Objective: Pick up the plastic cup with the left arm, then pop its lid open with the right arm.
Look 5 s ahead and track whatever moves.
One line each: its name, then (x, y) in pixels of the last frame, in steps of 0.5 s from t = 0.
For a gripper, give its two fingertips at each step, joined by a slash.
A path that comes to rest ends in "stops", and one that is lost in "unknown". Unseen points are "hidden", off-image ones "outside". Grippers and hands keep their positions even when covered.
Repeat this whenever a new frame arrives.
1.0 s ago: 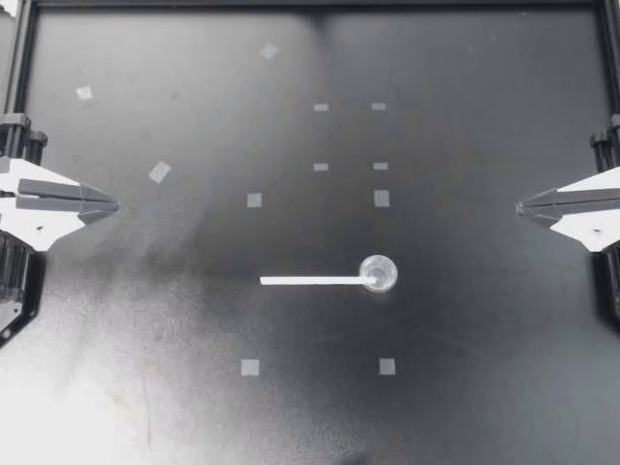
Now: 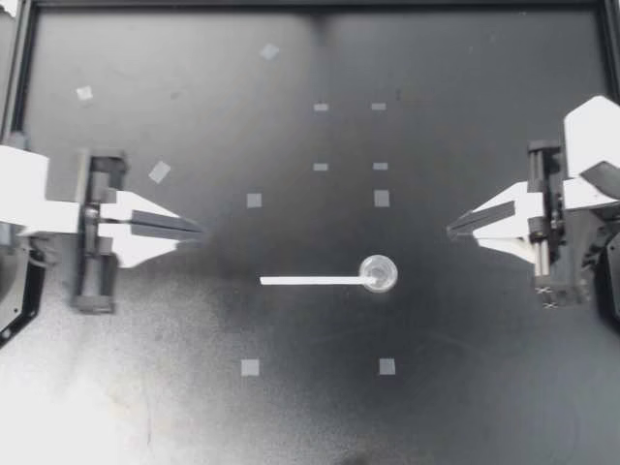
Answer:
clear plastic cup: (378, 274) (378, 274) (378, 274) (378, 274) (378, 274) (378, 274) (365, 272) (366, 272) (367, 272) (362, 240) (357, 234)
clear round lid: (379, 273) (379, 273) (379, 273) (379, 273) (379, 273) (379, 273) (376, 272) (377, 272) (379, 272) (370, 239) (363, 233)
robot's left gripper: (191, 230)/(191, 232) (264, 231)/(264, 275) (304, 242)/(304, 292) (334, 243)/(335, 299) (351, 245)/(352, 301) (361, 242)/(363, 298) (364, 243)/(366, 299) (354, 247)/(355, 298) (359, 258)/(360, 278) (345, 224)/(346, 247) (343, 218)/(344, 242)
robot's right gripper: (460, 225)/(460, 225) (439, 243)/(439, 243) (414, 252)/(414, 252) (403, 262)/(403, 262) (396, 266)/(396, 266) (394, 267)/(394, 267) (396, 265)/(396, 265) (396, 265)/(396, 265) (402, 262)/(402, 262) (446, 215)/(445, 211) (415, 227)/(406, 211)

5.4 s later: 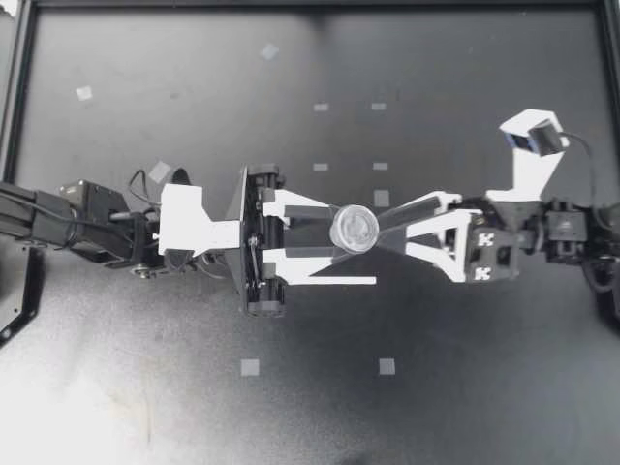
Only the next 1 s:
clear round lid: (357, 228) (308, 247) (291, 252)
robot's right gripper: (392, 236)/(380, 218) (434, 227)/(399, 197) (444, 249)/(435, 176)

